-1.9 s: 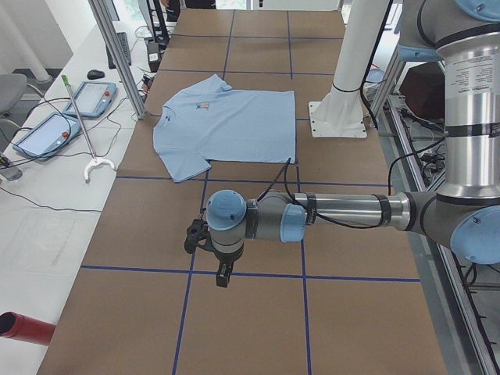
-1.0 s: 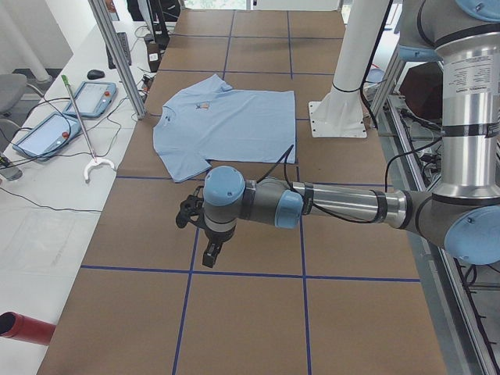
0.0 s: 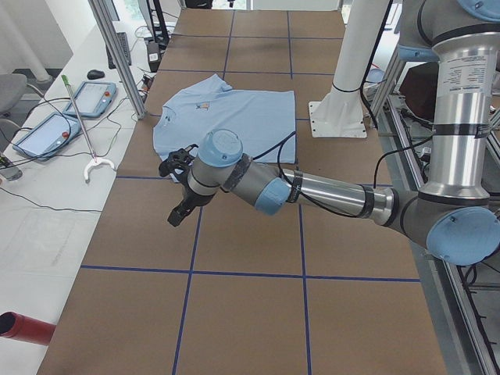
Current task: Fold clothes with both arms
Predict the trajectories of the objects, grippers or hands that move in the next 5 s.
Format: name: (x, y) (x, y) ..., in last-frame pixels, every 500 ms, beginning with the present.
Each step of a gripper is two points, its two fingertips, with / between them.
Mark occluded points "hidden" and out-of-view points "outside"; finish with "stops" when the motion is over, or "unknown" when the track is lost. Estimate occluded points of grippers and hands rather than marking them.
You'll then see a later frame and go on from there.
robot's right gripper: (231, 9)/(229, 4) (216, 37)/(218, 32) (213, 64)/(216, 60) (212, 72)/(214, 68) (211, 77)/(213, 73) (212, 78)/(214, 75) (212, 78)/(213, 75) (212, 77)/(212, 76) (204, 81)/(204, 81) (200, 94)/(200, 94) (198, 98)/(201, 93)

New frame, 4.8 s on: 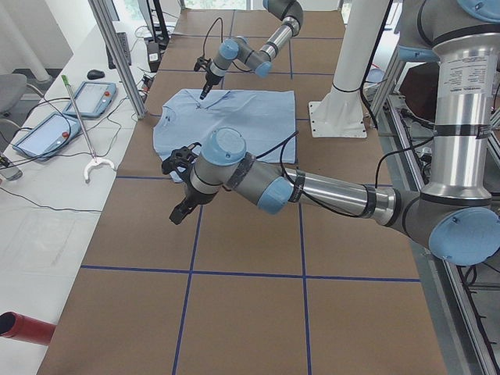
robot's left gripper: (178, 220)/(199, 200) (167, 202)/(188, 183) (165, 170)/(181, 152) (161, 172)/(169, 155) (166, 179)/(172, 167) (172, 183)/(176, 174) (175, 181)/(177, 177) (176, 178)/(176, 177) (180, 160)/(180, 159) (190, 141)/(190, 141) (189, 136)/(189, 136)
robot's right gripper: (201, 99)/(202, 96) (189, 84)/(194, 76) (187, 47)/(190, 40) (196, 31)/(197, 25) stops

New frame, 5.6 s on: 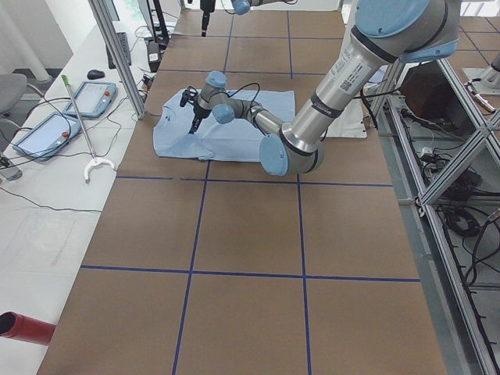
robot's left gripper: (192, 133)/(194, 128) (203, 130)/(209, 117) (224, 129)/(231, 115) (259, 142)/(260, 126) (282, 157)/(280, 147) (291, 165)/(290, 156) (293, 165)/(292, 157) (294, 158)/(294, 158) (294, 153)/(294, 152) (294, 149)/(294, 148) (294, 148)/(294, 148)
robot's right gripper: (204, 38)/(206, 31) (226, 51)/(229, 45) (254, 69)/(258, 64) (278, 78)/(284, 75) (283, 80)/(288, 77) (283, 81)/(289, 78) (284, 81)/(290, 78) (286, 83)/(291, 80) (290, 89)/(295, 87) (290, 92)/(295, 88) (290, 93)/(294, 90)

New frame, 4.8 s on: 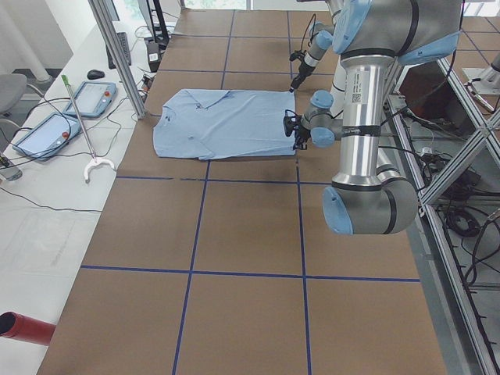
light blue t-shirt: (222, 123) (222, 123) (222, 123) (224, 121) (227, 119) (229, 118) (230, 118) (231, 118) (228, 119) (224, 121) (222, 121)
robot's left gripper: (294, 148)/(294, 148) (294, 148)/(294, 148) (294, 148)/(294, 148) (295, 148)/(295, 147) (295, 141)/(295, 140) (310, 109)/(310, 108) (297, 99)/(297, 99) (249, 108)/(249, 108) (211, 122)/(211, 122) (194, 135)/(194, 134) (189, 145)/(189, 145)
robot's right gripper: (290, 93)/(295, 90) (289, 93)/(293, 90) (288, 94)/(292, 91) (289, 95)/(291, 93) (287, 89)/(287, 89) (299, 63)/(299, 63) (285, 53)/(286, 53) (249, 51)/(249, 51) (222, 61)/(222, 61) (207, 77)/(208, 77) (202, 84)/(202, 84)

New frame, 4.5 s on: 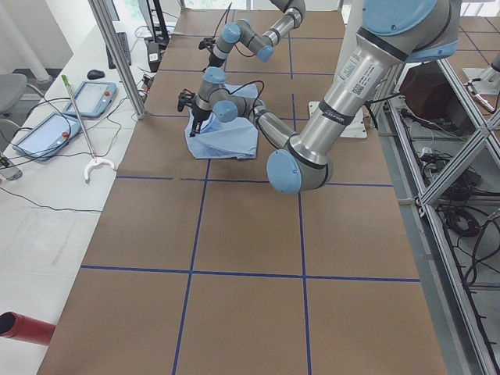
light blue t-shirt: (223, 121) (222, 121) (221, 122) (221, 122) (221, 122) (221, 122) (221, 122) (220, 123) (214, 129) (208, 135) (198, 143)
robot's left gripper: (193, 136)/(193, 135) (188, 145)/(188, 145) (188, 148)/(189, 147) (196, 149)/(201, 137) (232, 153)/(236, 139) (244, 156)/(245, 149) (248, 159)/(248, 152) (250, 159)/(251, 153) (247, 158)/(247, 157) (209, 173)/(209, 172) (157, 181)/(157, 181)
robot's right gripper: (207, 79)/(207, 78) (201, 84)/(202, 83) (199, 81)/(200, 80) (195, 81)/(201, 74) stops

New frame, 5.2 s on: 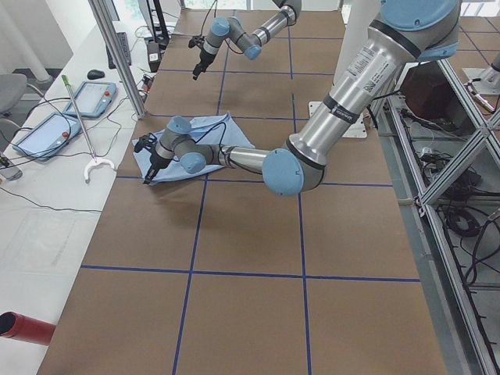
robot's left gripper: (147, 183)/(148, 182) (150, 177)/(159, 165) (150, 173)/(161, 159) (151, 174)/(161, 160) (151, 176)/(161, 162) stops
robot's right gripper: (195, 80)/(203, 73) (196, 90)/(204, 84) (203, 106)/(210, 100) (216, 117)/(216, 110) (221, 120)/(219, 116) (220, 118)/(218, 115) (219, 117)/(217, 113) (219, 115)/(219, 115) (222, 111)/(222, 111) (223, 112)/(222, 110) (223, 118)/(220, 113)

